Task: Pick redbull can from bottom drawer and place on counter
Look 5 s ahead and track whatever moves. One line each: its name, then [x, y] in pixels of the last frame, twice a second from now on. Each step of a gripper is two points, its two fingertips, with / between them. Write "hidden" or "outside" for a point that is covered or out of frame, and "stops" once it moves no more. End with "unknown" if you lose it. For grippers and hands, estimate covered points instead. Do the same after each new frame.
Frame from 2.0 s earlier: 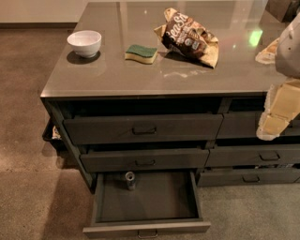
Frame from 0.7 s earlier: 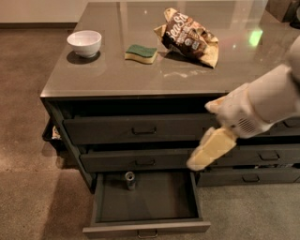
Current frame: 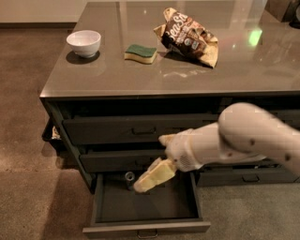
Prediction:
robot gripper: [136, 188]/[160, 139] [123, 189]/[149, 148] [116, 190]/[143, 155] [119, 192]/[146, 157] [129, 196]/[151, 161] [139, 202]/[155, 168] [144, 207]/[154, 177] [143, 212]/[154, 184] [143, 212]/[153, 185] [136, 213]/[143, 183] [132, 211]/[138, 182]

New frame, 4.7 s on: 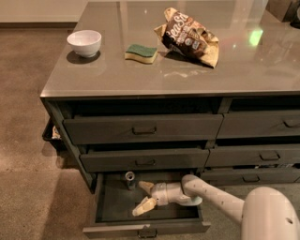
robot gripper: [134, 213]/[140, 183] [131, 210]/[138, 181] [128, 207]/[136, 180] [128, 205]/[138, 179] [127, 203]/[139, 178] [123, 201]/[138, 176] [122, 200]/[138, 176] [121, 199]/[139, 175] [123, 198]/[142, 174] [124, 196]/[143, 174] [123, 195]/[142, 173]

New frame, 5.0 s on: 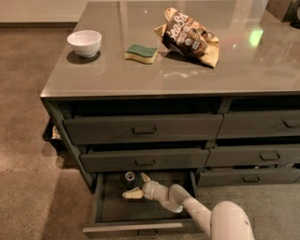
silver and blue Red Bull can: [130, 181] [130, 181] [129, 181] [128, 181] [133, 182] [138, 188] [144, 190] [152, 187] [162, 179] [173, 167] [180, 154]
robot gripper: [123, 195]/[142, 173] [119, 192]/[135, 174] [119, 187]/[131, 175] [121, 184]/[129, 177] [126, 185]/[133, 178] [131, 191]/[138, 184] [137, 194]/[145, 185] [145, 191]/[152, 181] [155, 182]/[160, 171] [165, 171]/[171, 158] [173, 157]/[179, 145]

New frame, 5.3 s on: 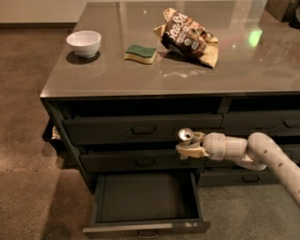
silver and blue Red Bull can: [185, 144] [183, 136] [188, 127] [195, 117] [203, 108] [181, 84] [151, 64] [129, 59] [121, 58] [114, 58] [116, 59]
robot gripper: [177, 148]/[183, 135] [175, 140]/[182, 127] [178, 132]/[185, 117] [184, 124]/[189, 107] [189, 116]/[194, 97] [169, 95]/[173, 72] [141, 76]/[145, 49] [120, 71]/[123, 45] [113, 67]/[115, 45] [106, 64]/[108, 45] [108, 64]/[111, 46]

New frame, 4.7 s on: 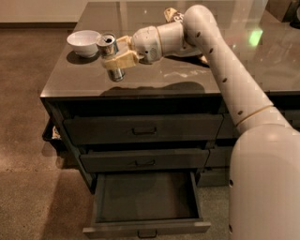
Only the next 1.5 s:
silver and blue Red Bull can: [111, 58] [118, 59] [126, 61] [131, 62]
robot gripper: [103, 63]/[105, 45] [110, 64]/[114, 47] [118, 65]/[123, 49] [122, 66]/[128, 50]

